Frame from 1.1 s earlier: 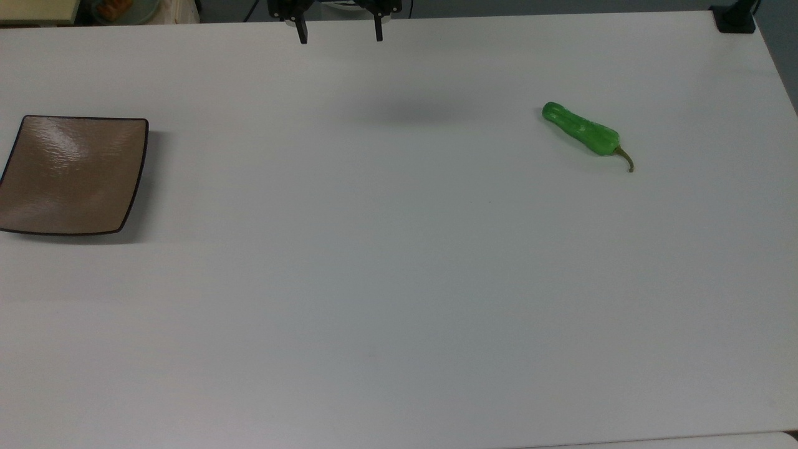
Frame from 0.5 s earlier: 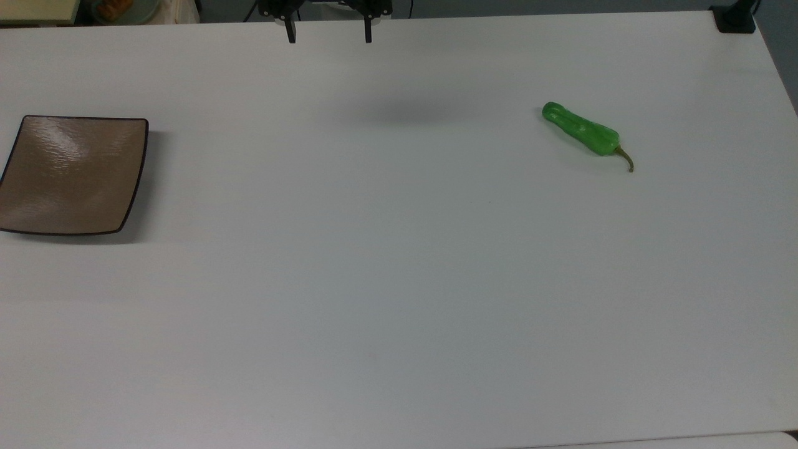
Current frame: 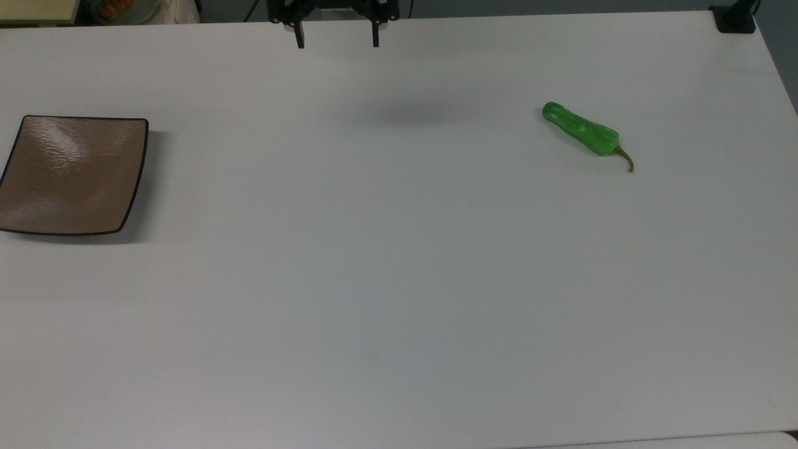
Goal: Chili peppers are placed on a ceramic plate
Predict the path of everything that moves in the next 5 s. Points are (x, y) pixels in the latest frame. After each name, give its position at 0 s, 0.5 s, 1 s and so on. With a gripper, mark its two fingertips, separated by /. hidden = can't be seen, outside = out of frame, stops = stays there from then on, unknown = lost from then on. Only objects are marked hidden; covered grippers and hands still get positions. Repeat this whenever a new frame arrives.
green chili pepper: (586, 132) (586, 132) (586, 132) (586, 132) (586, 132) (586, 132) (587, 132) (593, 133) (563, 134) (466, 142) (335, 155)
gripper: (306, 44)/(373, 43) (354, 75)/(419, 69) (461, 85)/(519, 66) (536, 104)/(582, 78) (557, 122)/(593, 91) (569, 138)/(603, 109) (574, 143)/(592, 128) (584, 143)/(597, 132) (554, 137)/(568, 127) (456, 151)/(472, 143) (312, 154)/(333, 148)

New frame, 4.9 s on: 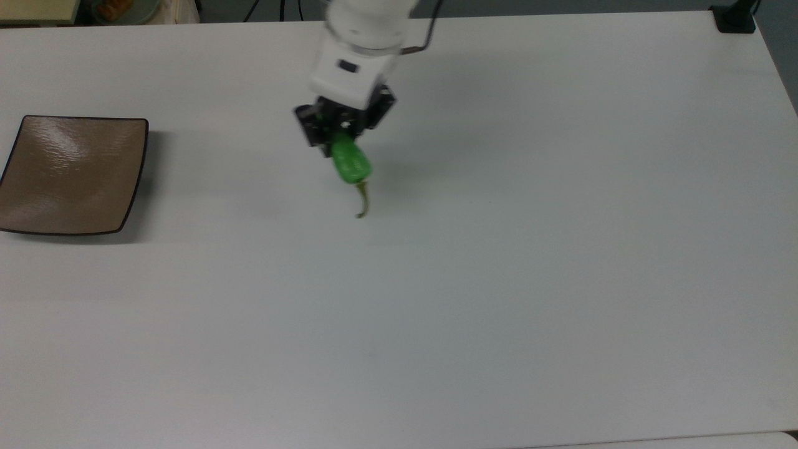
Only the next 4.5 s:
green chili pepper: (347, 155) (238, 159) (154, 170) (97, 182) (52, 184) (72, 177) stops
gripper: (326, 155)/(346, 149) (223, 157)/(247, 154) (134, 166)/(160, 168) (90, 176)/(116, 180) (63, 166)/(116, 176) (78, 133)/(140, 144) (194, 84)/(255, 86) (277, 66)/(341, 65) (322, 64)/(385, 64) (313, 64)/(376, 66)

